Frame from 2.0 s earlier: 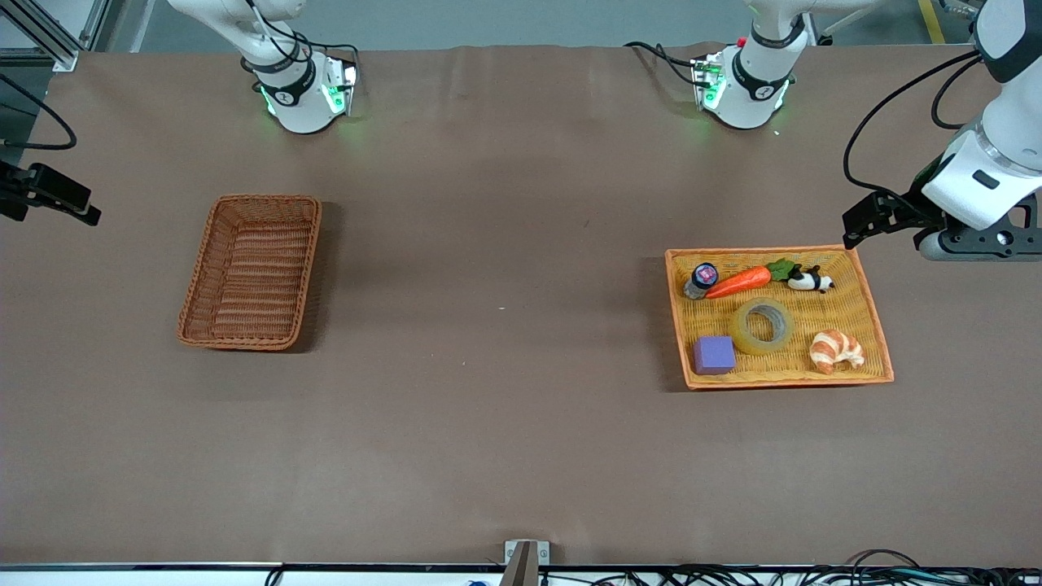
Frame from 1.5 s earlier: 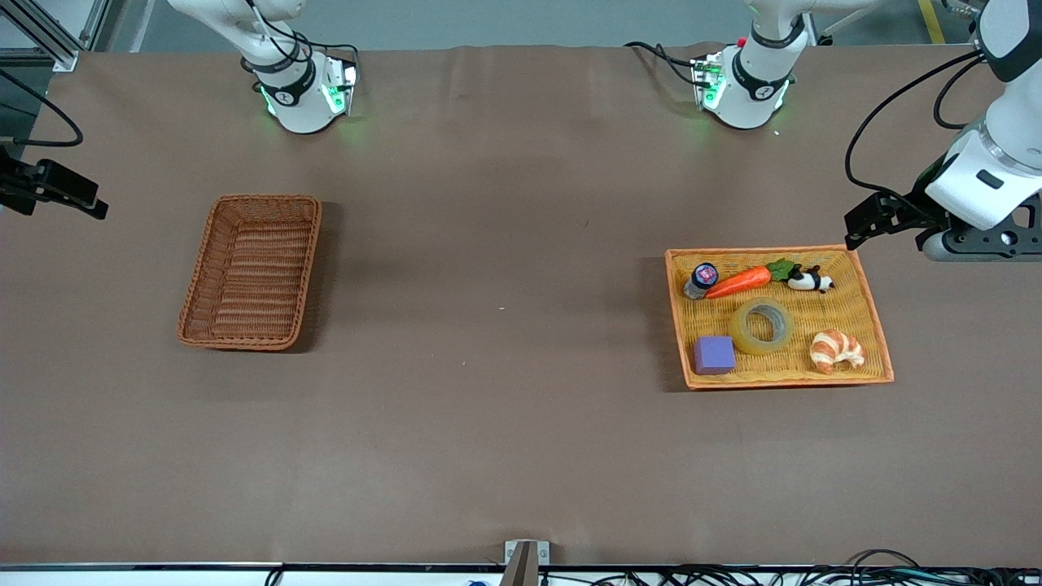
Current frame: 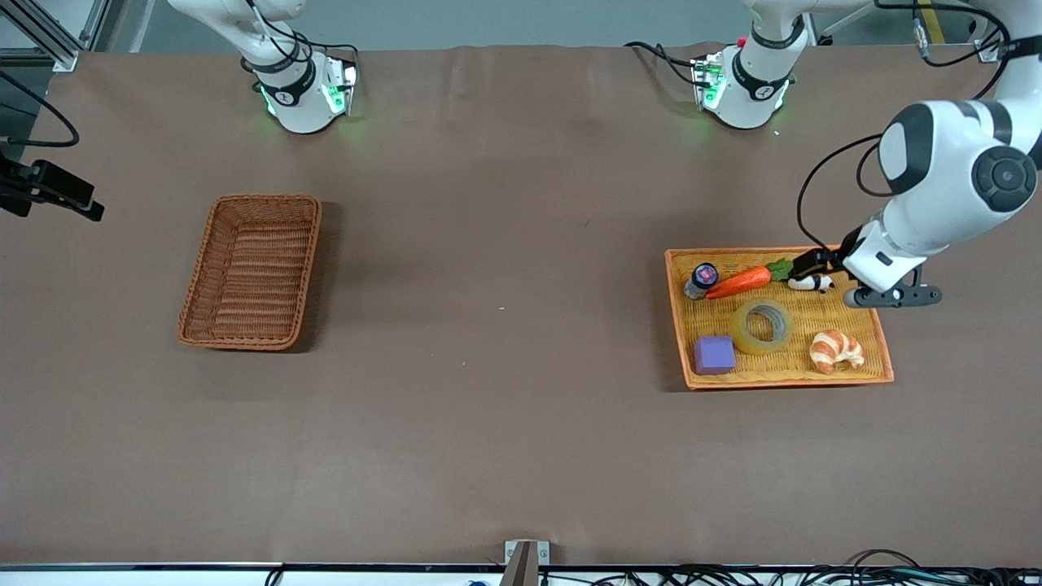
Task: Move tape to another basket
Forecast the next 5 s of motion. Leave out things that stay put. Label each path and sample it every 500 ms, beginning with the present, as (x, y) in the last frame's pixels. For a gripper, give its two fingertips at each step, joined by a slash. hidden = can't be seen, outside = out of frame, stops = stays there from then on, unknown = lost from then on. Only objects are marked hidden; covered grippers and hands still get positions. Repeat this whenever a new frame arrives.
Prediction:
yellowish tape roll: (760, 327) (760, 327) (760, 327) (761, 328) (766, 335) (739, 322) (659, 307) (554, 295) (480, 285) (469, 283) (469, 283)
robot's left gripper: (799, 276)/(848, 274) (798, 301)/(842, 297) (768, 318)/(811, 315) (762, 324)/(791, 323) (778, 333)/(787, 332) (776, 325)/(787, 326) (654, 298)/(665, 298) (534, 286)/(544, 286) (499, 280)/(508, 280) (482, 282)/(494, 283) (479, 284)/(525, 283)
robot's right gripper: (31, 210)/(98, 215) (31, 211)/(99, 215) (31, 212)/(99, 216) (32, 212)/(99, 216) (32, 212)/(99, 216) (32, 212)/(100, 216) (33, 212)/(100, 216) (36, 213)/(104, 217) (127, 251)/(190, 248) (263, 282)/(319, 279) (319, 297)/(371, 293)

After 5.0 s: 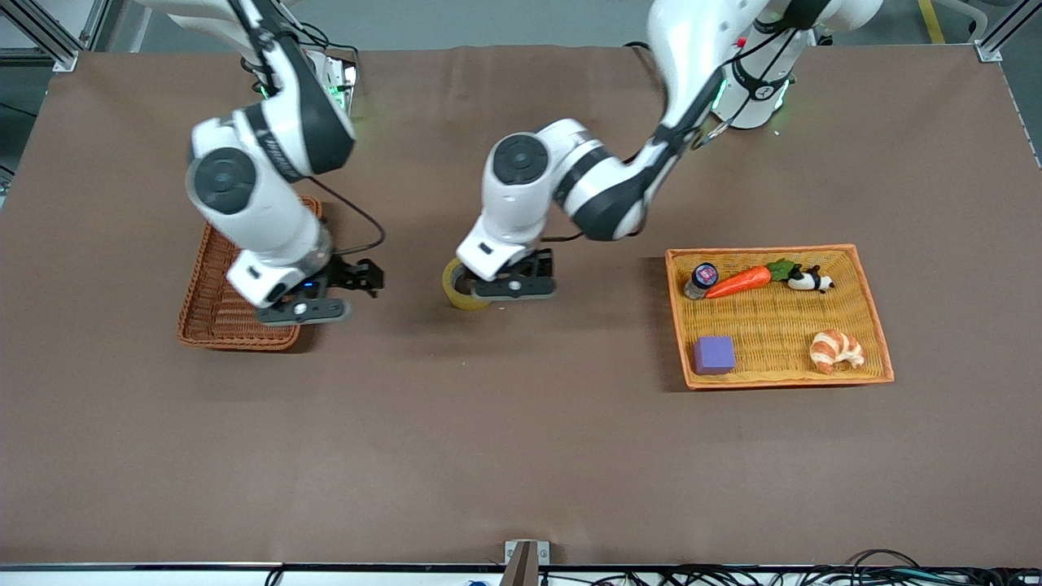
yellowish tape roll: (469, 283) (471, 283) (472, 283) (468, 284) (462, 286) (406, 283) (294, 276) (242, 272) (251, 273) stops
robot's left gripper: (482, 285)/(528, 283) (580, 269)/(634, 268) (699, 254)/(759, 249) (758, 232)/(821, 230) (809, 211)/(873, 210) (813, 211)/(878, 210) (821, 212)/(887, 212) (821, 214)/(888, 215) (830, 215)/(897, 218) (831, 213)/(897, 215) (825, 222)/(890, 225)
robot's right gripper: (322, 297)/(374, 293) (416, 284)/(460, 276) (431, 284)/(472, 275) (434, 288)/(469, 280) (446, 287)/(455, 286) (366, 291)/(377, 291) (229, 274)/(241, 274) (206, 273)/(217, 272) (223, 276)/(233, 275) (216, 278)/(243, 277) (138, 280)/(185, 283)

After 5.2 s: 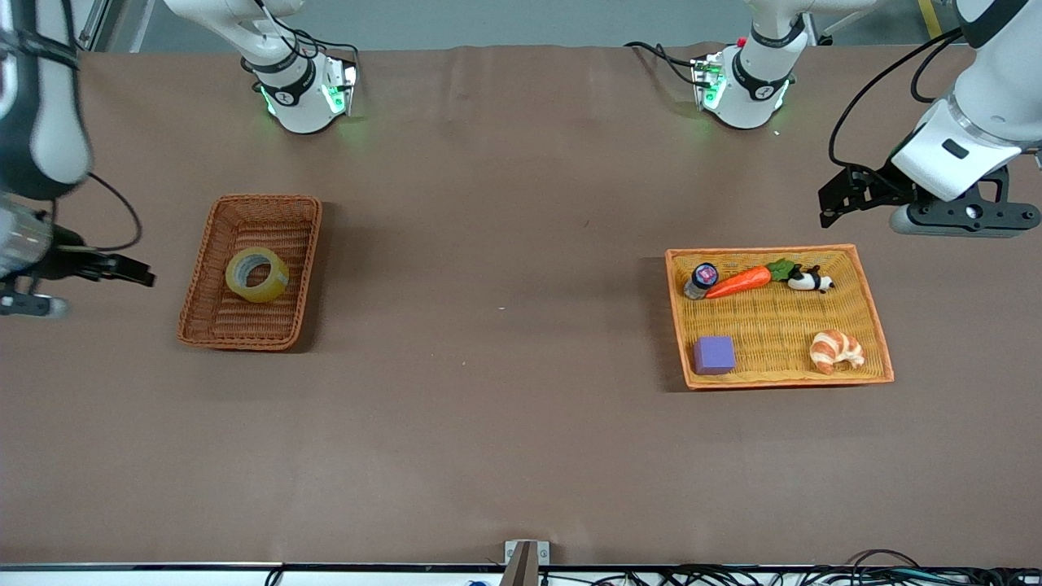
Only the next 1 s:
robot's right gripper: (101, 276)/(151, 281) (65, 233)/(128, 235) (59, 210)/(127, 214)

